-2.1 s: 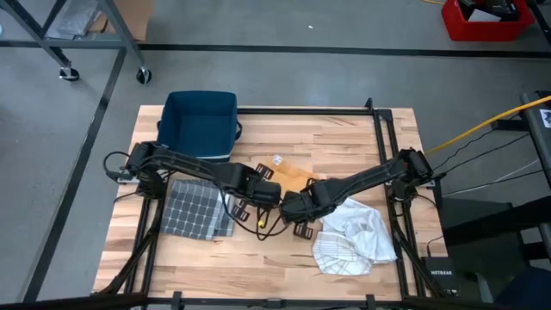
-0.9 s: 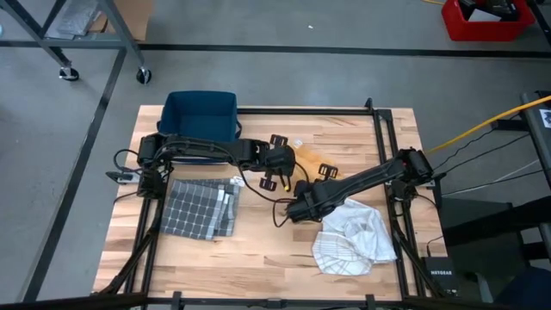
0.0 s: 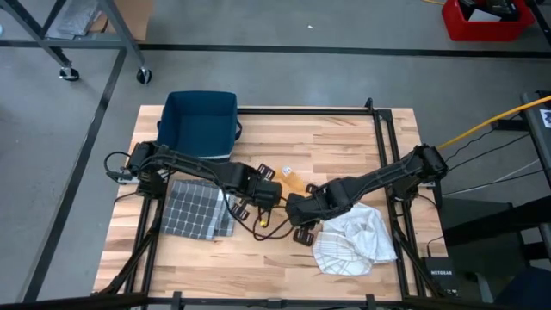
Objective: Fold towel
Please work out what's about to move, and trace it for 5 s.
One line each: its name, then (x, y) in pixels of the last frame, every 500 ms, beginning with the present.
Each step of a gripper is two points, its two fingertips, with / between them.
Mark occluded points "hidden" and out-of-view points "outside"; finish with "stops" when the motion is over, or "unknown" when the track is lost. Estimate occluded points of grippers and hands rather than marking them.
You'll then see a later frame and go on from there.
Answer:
robot's left gripper: (260, 191)/(259, 192) (255, 209)/(254, 210) (268, 196)/(267, 197) (277, 183)/(277, 184) (279, 180)/(277, 184) (285, 169)/(282, 177) (287, 144)/(287, 150) (293, 180)/(293, 185) (287, 188)/(287, 192) (279, 200)/(279, 204) (278, 182)/(278, 187)
robot's right gripper: (299, 223)/(299, 221) (295, 242)/(295, 240) (304, 232)/(304, 230) (311, 220)/(312, 218) (314, 212)/(315, 209) (316, 209)/(321, 199) (312, 211)/(318, 200) (313, 211)/(319, 201) (310, 208)/(317, 197) (317, 207)/(323, 196) (315, 195)/(321, 184)

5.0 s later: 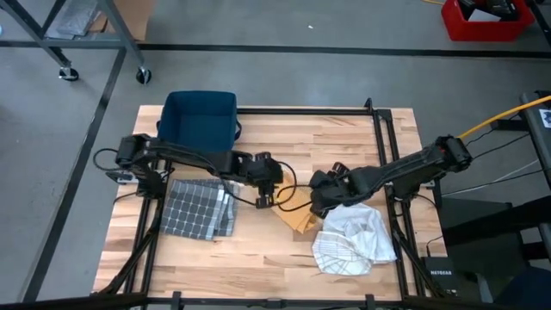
gray checked towel: (200, 208) (200, 208) (200, 208) (200, 208) (200, 208) (200, 209) (201, 209) (205, 205) (207, 203) stops
robot's left gripper: (278, 182)/(278, 187) (252, 158)/(253, 163) (211, 163)/(214, 167) (230, 185)/(232, 187) (240, 192)/(245, 192) (253, 197)/(259, 195) (258, 201)/(264, 197) (260, 191)/(267, 187) (261, 189)/(267, 186) (265, 198)/(272, 197) (267, 198)/(269, 198)
robot's right gripper: (315, 195)/(321, 184) (328, 182)/(333, 170) (345, 171)/(349, 161) (323, 183)/(325, 175) (309, 191)/(313, 187) (307, 195)/(313, 192) (307, 195)/(313, 192) (304, 199)/(312, 197) (295, 209)/(302, 207) (283, 219)/(291, 216) (281, 219)/(287, 215)

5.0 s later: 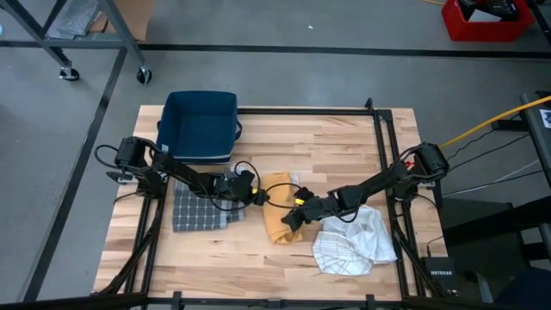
orange towel: (282, 208) (271, 205) (260, 203) (230, 209) (215, 208) (207, 208) (205, 207) stops
robot's left gripper: (267, 198)/(269, 198) (271, 194)/(271, 194) (255, 192)/(256, 192) (226, 197)/(226, 197) (210, 196)/(211, 196) (200, 193)/(200, 193) (191, 191)/(197, 193) (190, 187)/(196, 189) (191, 186)/(195, 187) (189, 187)/(192, 188) (203, 190)/(204, 190)

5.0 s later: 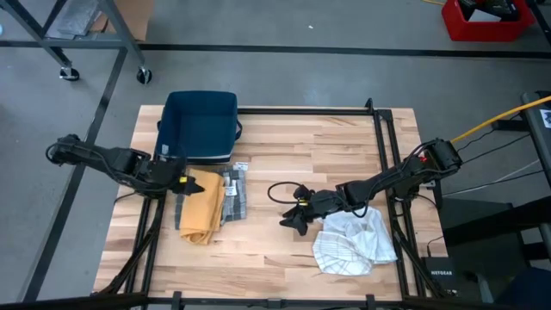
robot's left gripper: (203, 190)/(204, 190) (245, 203)/(246, 205) (276, 220)/(276, 224) (299, 210)/(299, 218) (299, 200)/(299, 207) stops
robot's right gripper: (279, 223)/(282, 216) (287, 240)/(289, 231) (303, 247)/(305, 238) (325, 249)/(331, 241) (349, 271)/(360, 265) (353, 266)/(365, 260) (361, 258)/(373, 251) (359, 258)/(371, 252) (356, 252)/(367, 244) (361, 251)/(372, 244) (363, 246)/(364, 246)

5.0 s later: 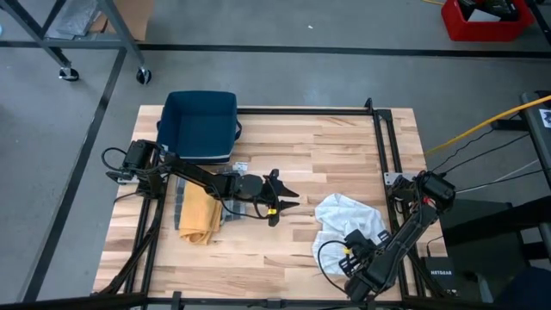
white towel: (351, 235) (350, 235) (348, 234) (347, 234) (346, 233) (345, 233) (341, 231) (337, 229) (320, 223) stops
robot's left gripper: (299, 197)/(299, 204) (300, 204)/(299, 210) (297, 220)/(294, 229) (296, 204)/(295, 215) (297, 213)/(297, 214) (294, 211)/(294, 211) (282, 203)/(282, 203) (267, 188)/(267, 188) (257, 157)/(257, 157) (252, 171)/(252, 171) (252, 172)/(252, 172)
robot's right gripper: (363, 246)/(364, 246) (347, 236)/(348, 235) (333, 224)/(333, 224) (324, 220)/(325, 220) (323, 219)/(324, 219) (324, 222)/(325, 221) (314, 214)/(320, 209) (312, 212)/(318, 205) (307, 214)/(313, 206) (295, 214)/(301, 207) (302, 226)/(309, 221)

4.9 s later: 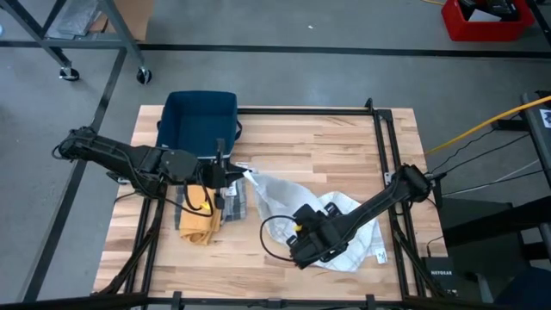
white towel: (319, 223) (319, 223) (318, 223) (318, 224) (317, 222) (314, 219) (309, 214) (280, 176) (278, 158) (290, 122) (310, 84)
robot's left gripper: (252, 172)/(252, 172) (251, 172)/(251, 172) (251, 173)/(251, 173) (249, 184)/(249, 184) (247, 193)/(247, 193) (245, 190)/(245, 190) (246, 155)/(246, 155) (208, 103)/(208, 103) (208, 81)/(208, 81) (215, 37)/(215, 37) outside
robot's right gripper: (303, 224)/(309, 219) (297, 231)/(305, 228) (294, 230)/(302, 230) (296, 220)/(303, 220) (295, 213)/(300, 213) (294, 210)/(294, 210) (299, 182)/(300, 182) (327, 127)/(327, 127) (349, 88)/(350, 88) (381, 62)/(381, 62) (424, 41)/(425, 41)

